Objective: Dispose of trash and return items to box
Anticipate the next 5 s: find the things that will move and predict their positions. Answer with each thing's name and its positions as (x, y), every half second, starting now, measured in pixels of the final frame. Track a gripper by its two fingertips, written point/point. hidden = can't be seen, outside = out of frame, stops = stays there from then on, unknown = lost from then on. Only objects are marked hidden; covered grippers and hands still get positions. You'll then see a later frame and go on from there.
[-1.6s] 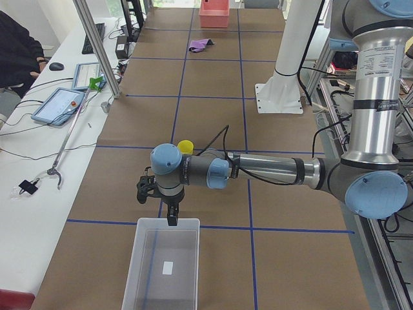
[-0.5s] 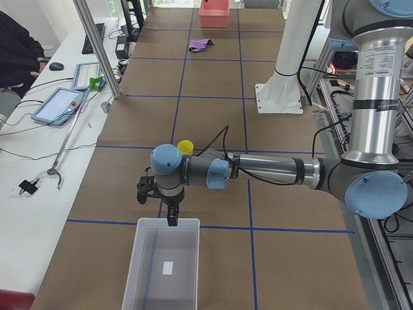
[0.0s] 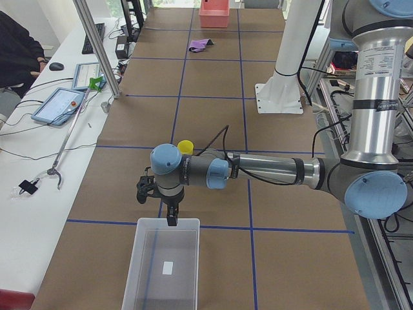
robot's left gripper: (174, 223)/(177, 200) (174, 222)/(176, 200) (170, 216)/(173, 194) (167, 204)/(171, 183) (176, 196)/(177, 176) (196, 191)/(194, 172) (210, 191)/(208, 173) (217, 192)/(215, 175) (219, 190)/(218, 177) (221, 182)/(221, 182) (217, 173)/(217, 172)
robot's right gripper: outside outside outside outside (205, 1)/outside (205, 3)/outside (205, 3)/outside (204, 3)/outside (204, 5)/(204, 0) (205, 10)/(203, 5) (204, 16)/(202, 12)

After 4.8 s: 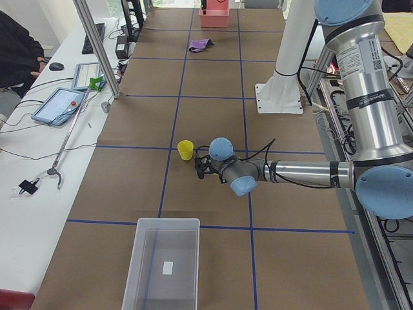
robot's left gripper: (221, 175)/(220, 175) (207, 179)/(207, 178) (169, 199)/(169, 198) (157, 241)/(157, 241) (164, 271)/(164, 270) (164, 281)/(164, 280) (164, 271)/(164, 271) (166, 259)/(165, 253) (169, 255)/(164, 232) (157, 253)/(154, 228) (146, 242)/(144, 215)
robot's right gripper: (204, 13)/(202, 8) (204, 19)/(202, 14) (202, 21)/(200, 16) (200, 25)/(198, 20) (197, 33)/(196, 28) (197, 37)/(197, 31) (197, 38)/(196, 32) (196, 38)/(196, 32) (196, 38)/(195, 32) (196, 42)/(195, 35) (194, 46)/(194, 39)

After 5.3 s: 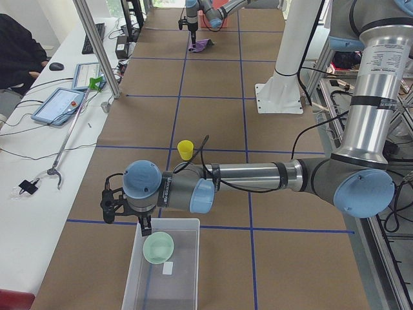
yellow cup: (185, 150) (185, 150) (185, 150) (185, 150) (185, 150) (185, 150) (185, 149) (186, 147) (178, 144) (169, 141) (158, 171)
purple cloth: (200, 45) (196, 41) (193, 37) (189, 32) (191, 23) (192, 14) (195, 7) (198, 3) (204, 2) (210, 2) (214, 6)
robot's left gripper: (145, 228)/(142, 202) (144, 197)/(140, 173) (154, 179)/(148, 157) (169, 172)/(163, 154) (178, 163)/(173, 147) (186, 161)/(181, 146) (187, 158)/(184, 148) (188, 154)/(188, 154) (186, 146)/(185, 146) (173, 149)/(173, 148) (152, 171)/(152, 170)
robot's right gripper: (195, 46)/(194, 40) (194, 44)/(194, 44) (191, 37)/(191, 37) (188, 23)/(188, 23) (190, 8)/(190, 7) outside outside outside outside outside outside

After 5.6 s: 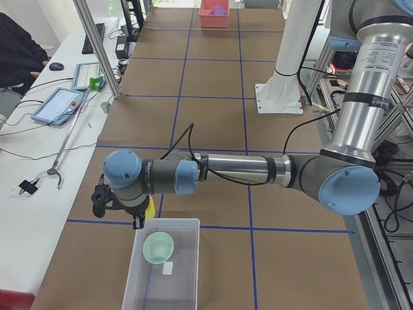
yellow cup: (145, 207) hidden hidden hidden hidden hidden (177, 302) stops
robot's left gripper: (143, 219)/(143, 219) (153, 270)/(153, 269) (167, 293)/(167, 292) (176, 307)/(176, 306) outside/(177, 309) outside/(164, 288) (138, 283)/(140, 253) (127, 219)/(132, 192) (151, 212)/(157, 187) (159, 217)/(165, 192) (162, 214)/(168, 191)
robot's right gripper: outside outside (204, 2)/outside (204, 5)/(205, 0) (205, 5)/(205, 1) (205, 5)/(205, 0) (205, 5)/(206, 0) (207, 4)/outside (210, 3)/outside outside (209, 3)/outside

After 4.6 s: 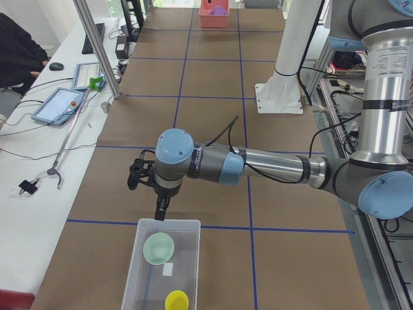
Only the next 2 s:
robot's left gripper: (160, 216)/(166, 191) (162, 215)/(169, 191) (164, 218)/(170, 194) (172, 227)/(176, 202) (173, 226)/(177, 202)

